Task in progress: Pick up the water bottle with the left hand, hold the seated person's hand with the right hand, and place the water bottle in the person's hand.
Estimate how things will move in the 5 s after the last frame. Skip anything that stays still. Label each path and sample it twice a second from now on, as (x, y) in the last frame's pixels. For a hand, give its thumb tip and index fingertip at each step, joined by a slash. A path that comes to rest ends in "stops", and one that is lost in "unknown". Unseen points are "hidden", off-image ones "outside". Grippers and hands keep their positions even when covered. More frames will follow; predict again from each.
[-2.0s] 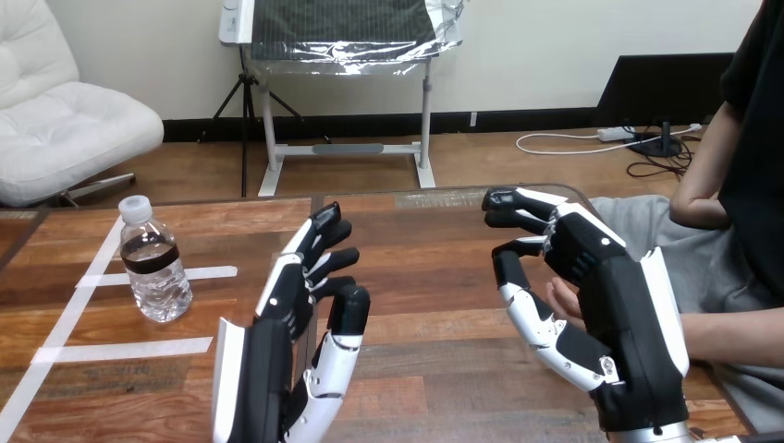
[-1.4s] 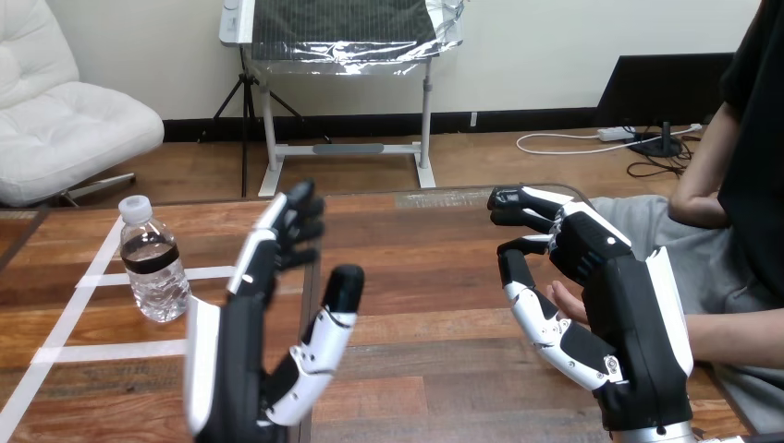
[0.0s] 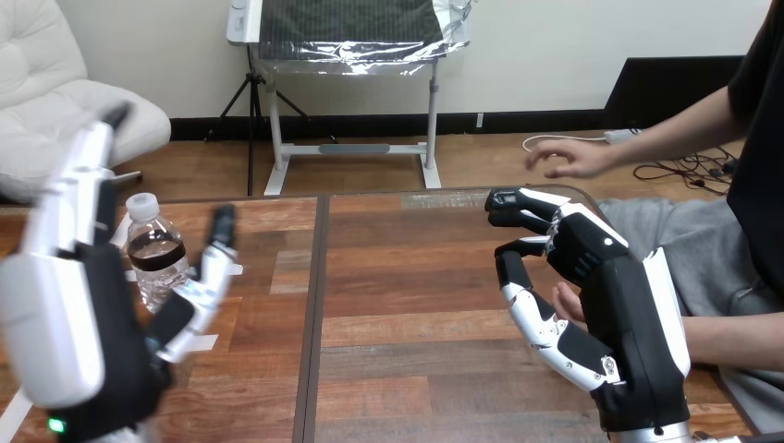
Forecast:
left robot hand: (225, 208)/(126, 106) (179, 181)/(66, 75) (167, 175)/(75, 81) (155, 169)/(83, 88) (176, 180)/(121, 114) (197, 186)/(151, 125) (205, 188)/(162, 129) (211, 189)/(169, 131) (215, 200)/(172, 145) (209, 215)/(169, 162) (200, 229)/(159, 185)
right robot hand: (503, 250)/(489, 201) (501, 255)/(486, 204) (500, 256)/(485, 207) (499, 257)/(483, 209) (496, 257)/(479, 209) (495, 252)/(478, 204) (494, 252)/(476, 205) (493, 253)/(474, 206) stops
person's right hand: (544, 174)/(527, 163) (546, 185)/(529, 173) (564, 193)/(548, 183) (582, 200)/(567, 193) (570, 193)/(551, 187) (582, 200)/(568, 194) (585, 202)/(572, 196) stops

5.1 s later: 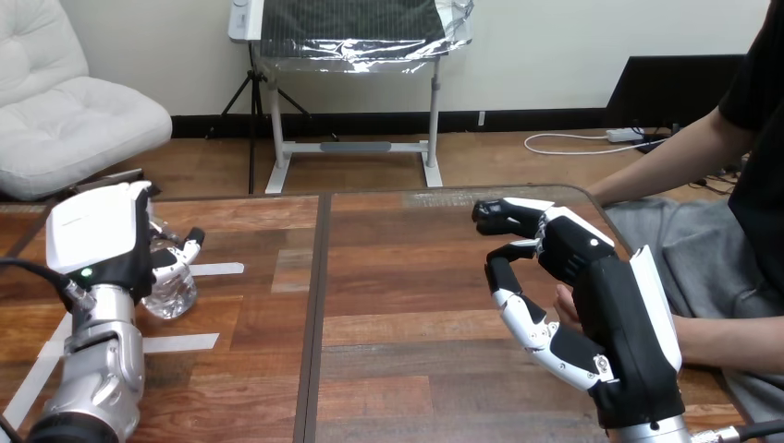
clear water bottle with black label: (158, 259) (152, 264) (153, 264) (156, 264) (167, 270) (178, 277) (178, 277) (179, 278) (187, 283) (195, 288) (210, 292)
left robot hand: (198, 231)/(157, 190) (190, 233)/(154, 193) (194, 230)/(157, 191) (200, 226)/(161, 188) (207, 241)/(171, 195) (213, 258)/(180, 203) (215, 264)/(176, 203) (221, 262)/(183, 204) (237, 255)/(195, 201) (254, 248)/(208, 198) (268, 245)/(228, 207)

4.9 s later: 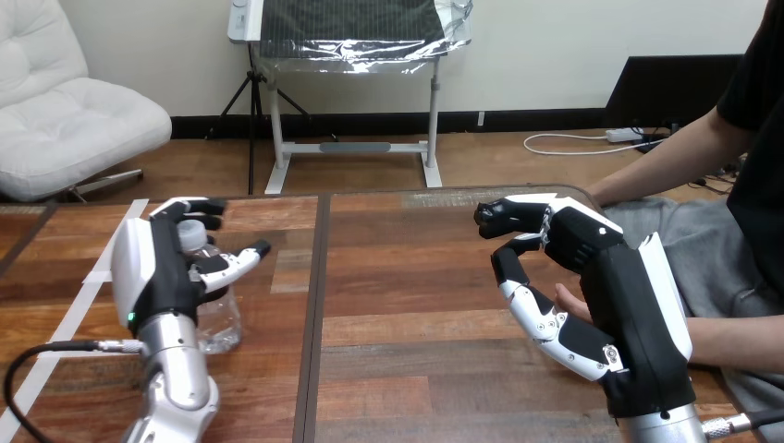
clear water bottle with black label: (207, 291) (219, 297) (227, 306) (229, 314) (237, 315) (251, 317) (262, 318) (271, 319) (277, 322) (284, 325) (302, 328)
left robot hand: (266, 246)/(224, 204) (278, 244)/(244, 219) (281, 250)/(247, 226) (285, 253)/(253, 233) (293, 253)/(261, 233) (306, 252)/(273, 233) (318, 253)/(285, 233) (327, 253)/(294, 234) (333, 253)/(299, 233) (338, 252)/(304, 233) (358, 246)/(323, 225)
right robot hand: (501, 252)/(478, 214) (503, 251)/(480, 214) (505, 251)/(481, 213) (507, 249)/(484, 211) (508, 247)/(485, 210) (508, 247)/(485, 210) (508, 247)/(485, 210) (508, 247)/(485, 208) (508, 245)/(485, 206) (508, 244)/(485, 204) (507, 243)/(484, 200)

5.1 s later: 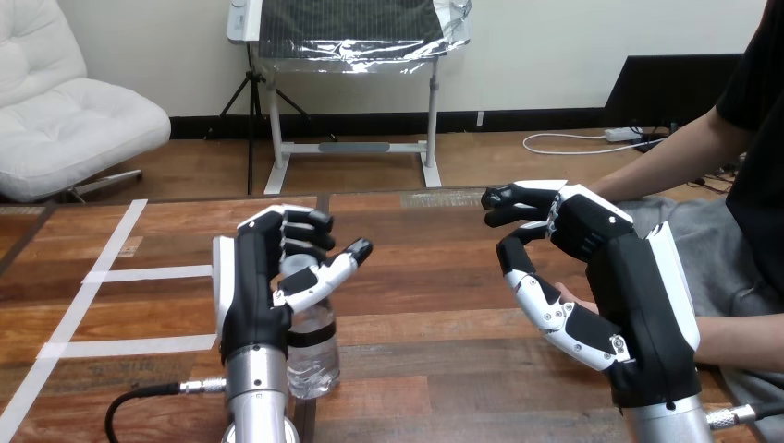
left robot hand: (366, 244)/(331, 221) (370, 234)/(334, 210) (383, 221)/(348, 196) (393, 235)/(359, 202) (396, 258)/(349, 203) (392, 271)/(314, 194) (385, 271)/(291, 191) (381, 271)/(290, 191) (380, 272)/(301, 197) (377, 284)/(309, 215) (376, 295)/(315, 237)
right robot hand: (506, 242)/(484, 198) (505, 245)/(486, 199) (500, 259)/(505, 192) (504, 259)/(512, 189) (505, 260)/(514, 187) (503, 261)/(512, 188) (501, 262)/(510, 189) stops

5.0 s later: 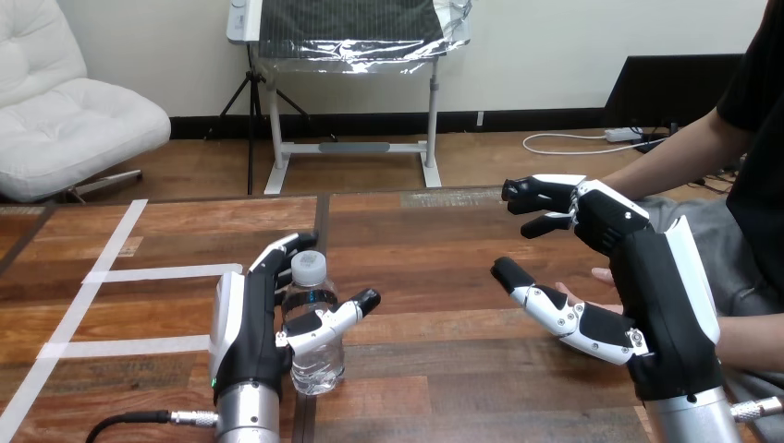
clear water bottle with black label: (315, 327) (315, 327) (315, 327) (313, 325) (309, 322) (309, 325) (311, 328) (312, 327) (312, 326) (315, 323) (322, 312)
left robot hand: (376, 295)/(315, 237) (370, 312)/(307, 256) (366, 327)/(304, 274) (362, 333)/(302, 280) (357, 332)/(294, 284) (357, 332)/(290, 287) (360, 333)/(291, 289) (362, 331)/(292, 288) (363, 329)/(293, 286) (365, 327)/(294, 284) (375, 317)/(298, 272)
right robot hand: (497, 262)/(505, 190) (496, 262)/(503, 191) (496, 263)/(502, 191) (495, 264)/(502, 192) (494, 264)/(500, 192) (494, 264)/(500, 192) (495, 264)/(501, 192) (496, 263)/(501, 192) (496, 262)/(502, 191) (490, 273)/(496, 196) (499, 294)/(503, 202)

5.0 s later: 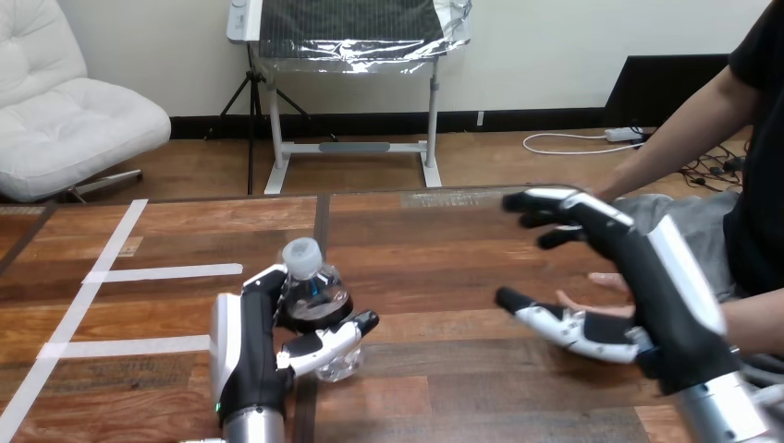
clear water bottle with black label: (322, 312) (330, 300) (337, 296) (344, 292) stops
left robot hand: (375, 317)/(298, 272) (386, 305)/(304, 257) (393, 302)/(308, 252) (401, 299)/(311, 247) stops
right robot hand: (499, 294)/(503, 202) (521, 309)/(524, 202) (550, 332)/(545, 222) (579, 355)/(565, 241) (598, 352)/(583, 245) (616, 345)/(603, 240) (628, 354)/(614, 252) (637, 368)/(622, 266) (646, 382)/(631, 280) (653, 392)/(642, 289) (657, 396)/(649, 295)
person's right hand: outside outside outside (593, 210)/(582, 197) (595, 213)/(584, 199) (593, 208)/(581, 196) (587, 201)/(570, 186) stops

